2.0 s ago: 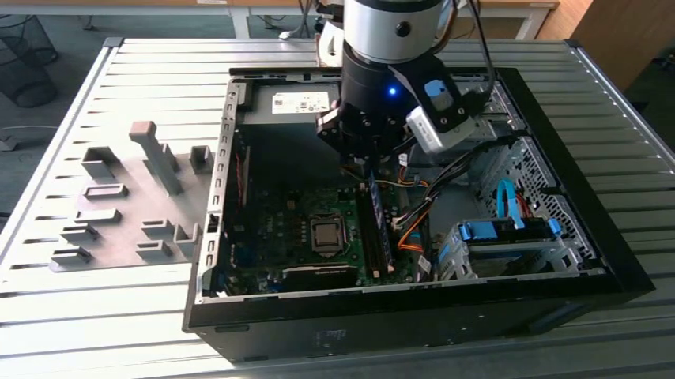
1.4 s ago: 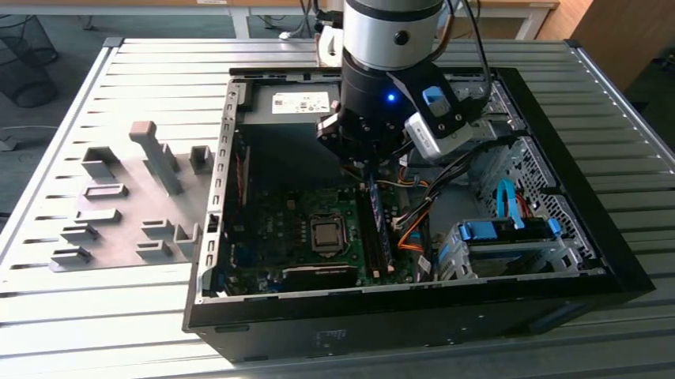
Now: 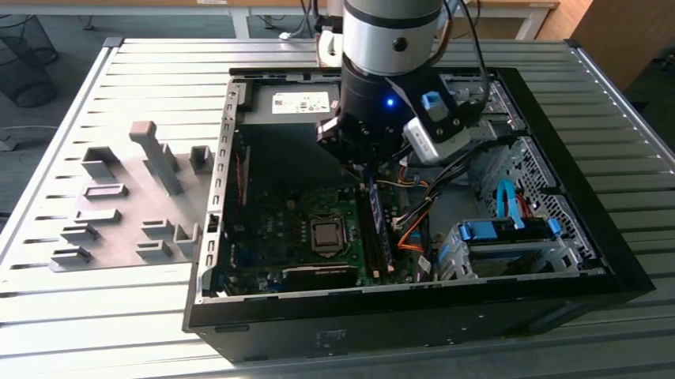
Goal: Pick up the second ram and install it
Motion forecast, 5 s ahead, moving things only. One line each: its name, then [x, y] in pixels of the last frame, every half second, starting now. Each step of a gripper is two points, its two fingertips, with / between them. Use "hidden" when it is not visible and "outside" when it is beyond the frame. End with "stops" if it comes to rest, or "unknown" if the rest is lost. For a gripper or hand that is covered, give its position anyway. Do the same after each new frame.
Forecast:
gripper: [369, 184]/[366, 185] [369, 185]/[366, 185] [369, 185]/[366, 185] [369, 185]/[366, 185] [369, 186]/[366, 186] [369, 191]/[366, 191] [370, 195]/[367, 195] [369, 199]/[366, 199] [368, 202]/[365, 203] stops

